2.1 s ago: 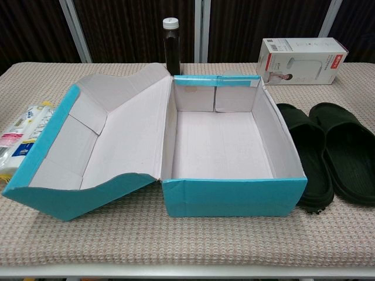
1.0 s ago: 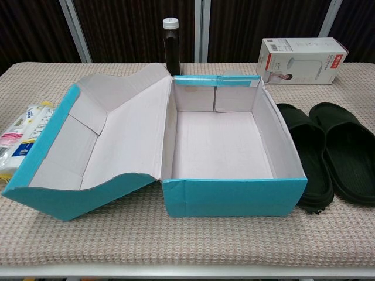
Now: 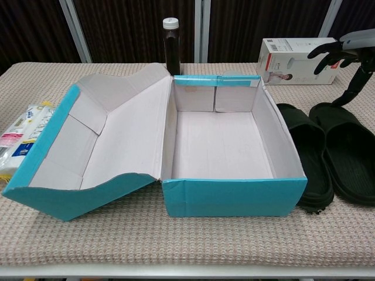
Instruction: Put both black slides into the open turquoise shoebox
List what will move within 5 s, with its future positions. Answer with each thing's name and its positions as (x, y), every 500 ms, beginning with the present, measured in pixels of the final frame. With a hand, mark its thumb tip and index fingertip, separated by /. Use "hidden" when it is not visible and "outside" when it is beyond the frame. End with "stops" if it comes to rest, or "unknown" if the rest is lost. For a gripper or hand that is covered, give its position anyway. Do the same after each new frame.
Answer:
black slide sandal: (304, 155) (304, 155) (304, 155) (304, 154) (306, 152) (308, 128) (318, 89) (295, 61) (253, 73) (223, 82) (211, 96)
five-fingered robot hand: (332, 105)/(308, 57) (319, 123)/(291, 81) (312, 134)/(282, 97) (310, 135)/(280, 100) (312, 128)/(289, 102) (320, 104)/(298, 78) (333, 64)/(309, 37) (305, 35)/(280, 8) (264, 50)/(244, 22) (235, 65)/(216, 34) (223, 83)/(207, 51)

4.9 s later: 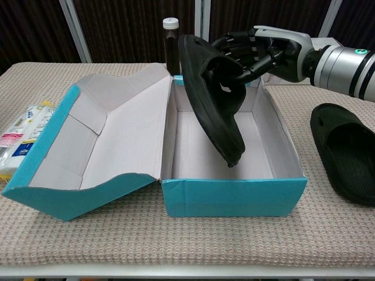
black slide sandal: (213, 95) (203, 102) (202, 113) (199, 116) (195, 117) (194, 125) (196, 129) (196, 133) (196, 136) stops
five-fingered robot hand: (225, 81)/(209, 49) (216, 90)/(201, 56) (215, 100)/(199, 68) (212, 106)/(196, 73) (208, 109)/(192, 75) (209, 118)/(191, 85) (211, 119)/(192, 87) (211, 120)/(191, 84) (209, 120)/(190, 72) (219, 93)/(198, 37) (268, 74)/(245, 12)

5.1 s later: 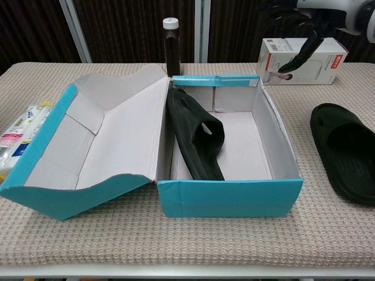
black slide sandal: (349, 154) (349, 154) (349, 154) (349, 154) (349, 154) (349, 154) (353, 159) (355, 154) (335, 102) (288, 77) (254, 79)
five-fingered robot hand: (279, 71)/(257, 8) (334, 100)/(308, 45) (367, 136)/(336, 88) (364, 136)/(330, 99) (353, 139)/(320, 99) (352, 138)/(315, 106) (354, 138)/(319, 115) (360, 130)/(324, 109) (343, 71)/(311, 56) (296, 45)/(272, 26) (262, 49)/(237, 26)

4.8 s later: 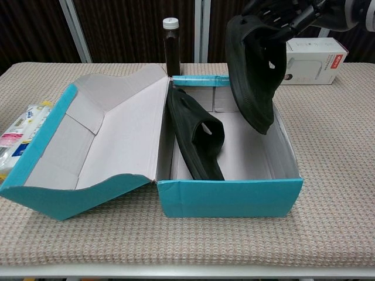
black slide sandal: (256, 70) (251, 92) (237, 103) (239, 115) (238, 125) (244, 131) (240, 131) (238, 131) (238, 131) (241, 135) (244, 138)
five-fingered robot hand: (264, 40)/(242, 19) (260, 63)/(230, 38) (245, 72)/(211, 50) (246, 84)/(213, 62) (245, 96)/(211, 73) (249, 107)/(218, 84) (249, 100)/(212, 60) (241, 91)/(199, 44) (237, 94)/(195, 46) (243, 110)/(203, 66) (246, 112)/(207, 70)

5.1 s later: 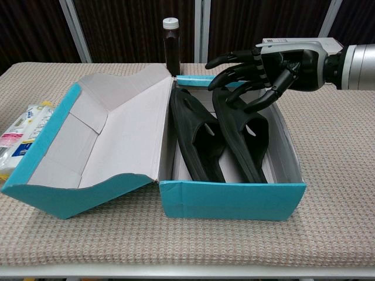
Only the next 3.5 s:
five-fingered robot hand: (245, 110)/(206, 67) (248, 119)/(204, 74) (233, 107)/(192, 64) (208, 117)/(170, 74) (216, 103)/(174, 55) (271, 88)/(236, 28) (374, 82)/(352, 28) outside

